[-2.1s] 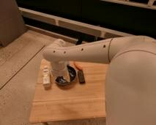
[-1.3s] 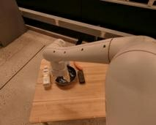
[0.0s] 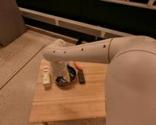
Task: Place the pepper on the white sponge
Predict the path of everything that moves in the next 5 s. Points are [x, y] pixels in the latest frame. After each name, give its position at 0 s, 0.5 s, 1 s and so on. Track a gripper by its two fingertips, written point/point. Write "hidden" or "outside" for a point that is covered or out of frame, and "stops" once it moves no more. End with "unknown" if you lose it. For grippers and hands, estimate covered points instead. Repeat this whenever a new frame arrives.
robot's right gripper: [53, 82]/[69, 81] [55, 74]/[69, 72] [60, 59]/[73, 58] [60, 60]/[74, 58] [64, 62]/[77, 58] [65, 57]/[77, 56] [70, 57]/[82, 56] [74, 60]/[85, 58] [72, 63]/[83, 62] [73, 66]/[84, 65] [70, 69]/[81, 67]

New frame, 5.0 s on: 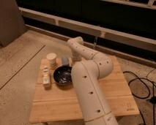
red chili pepper: hidden hidden [77, 62] [73, 58] [69, 56] [68, 56] [65, 56] [65, 58] [65, 60] [65, 62] [65, 62]
robot's right gripper: [70, 69]/[81, 67] [74, 68]/[78, 67] [76, 63]/[77, 63] [71, 56]/[72, 56] [68, 55]/[69, 55] [67, 55]/[68, 55] [64, 56]/[64, 56] [63, 59]/[64, 58] [62, 62]/[64, 61] [59, 64]/[69, 60] [59, 64]/[70, 60]

